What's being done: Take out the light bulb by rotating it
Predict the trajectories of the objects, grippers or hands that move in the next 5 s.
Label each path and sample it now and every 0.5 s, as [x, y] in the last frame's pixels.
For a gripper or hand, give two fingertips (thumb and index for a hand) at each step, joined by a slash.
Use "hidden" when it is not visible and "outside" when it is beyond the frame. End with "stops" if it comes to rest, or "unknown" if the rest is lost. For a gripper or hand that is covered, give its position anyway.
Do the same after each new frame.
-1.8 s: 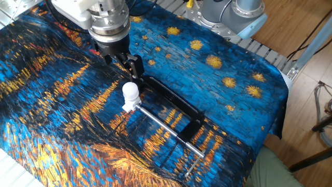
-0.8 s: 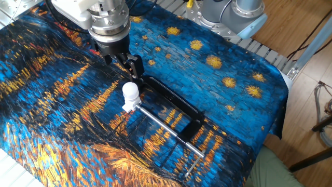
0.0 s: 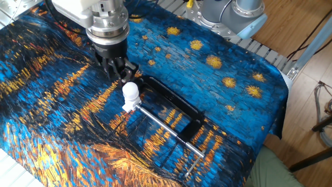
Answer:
gripper: [118, 81]/[118, 80] [118, 83]/[118, 82] [119, 82]/[119, 82] [119, 82]/[119, 82] [118, 82]/[118, 82] [120, 83]/[120, 83] [128, 80]/[127, 79] [132, 69]/[131, 68] [137, 69]/[123, 62] [140, 66]/[126, 59] [143, 65]/[128, 59]

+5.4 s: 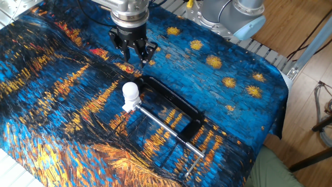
white light bulb: [131, 91] [131, 91] [131, 91] [131, 91] [131, 91] [135, 86] [138, 84] stops
white bulb socket: [132, 104] [132, 104] [132, 104] [132, 104] [132, 104] [135, 99] [139, 96] stops
human hand: outside outside outside outside [218, 157]/[209, 144] [195, 134]/[185, 122] [197, 132]/[188, 121] stops
gripper: [143, 65]/[129, 59] [145, 70]/[130, 64] [143, 73]/[129, 68] [142, 72]/[129, 66] [141, 73]/[128, 67] [141, 76]/[126, 69] [141, 83]/[126, 77] [142, 82]/[127, 76] [145, 81]/[130, 75] [147, 82]/[131, 76] [147, 83]/[132, 77]

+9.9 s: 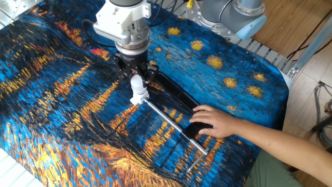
gripper: [145, 85]/[132, 80] [143, 86]/[133, 82] [139, 87]/[131, 82] [143, 88]/[126, 80] [148, 85]/[127, 79] [150, 82]/[128, 80] [147, 81]/[126, 81] stops

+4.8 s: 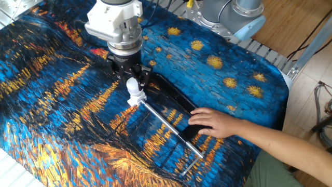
white bulb socket: [137, 98] [137, 98] [137, 98] [136, 99] [135, 99] [135, 100] [134, 99] [133, 100] [133, 103] stops
gripper: [141, 88]/[125, 82] [141, 88]/[127, 83] [140, 89]/[130, 84] [137, 90]/[131, 87] [137, 87]/[130, 86] [133, 87]/[128, 87] [131, 89]/[126, 89] [135, 83]/[116, 88] [132, 79]/[111, 87] [135, 75]/[112, 78] [138, 78]/[117, 76]

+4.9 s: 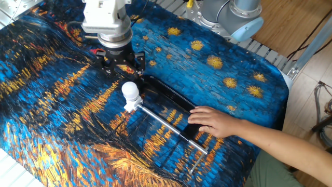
gripper: [137, 77]/[116, 76] [139, 82]/[121, 78] [141, 87]/[124, 81] [140, 91]/[124, 85] [139, 93]/[124, 87] [138, 93]/[124, 88] [135, 93]/[126, 88] [133, 92]/[129, 90] [131, 90]/[128, 89] [127, 88]/[124, 88] [125, 89]/[122, 89]

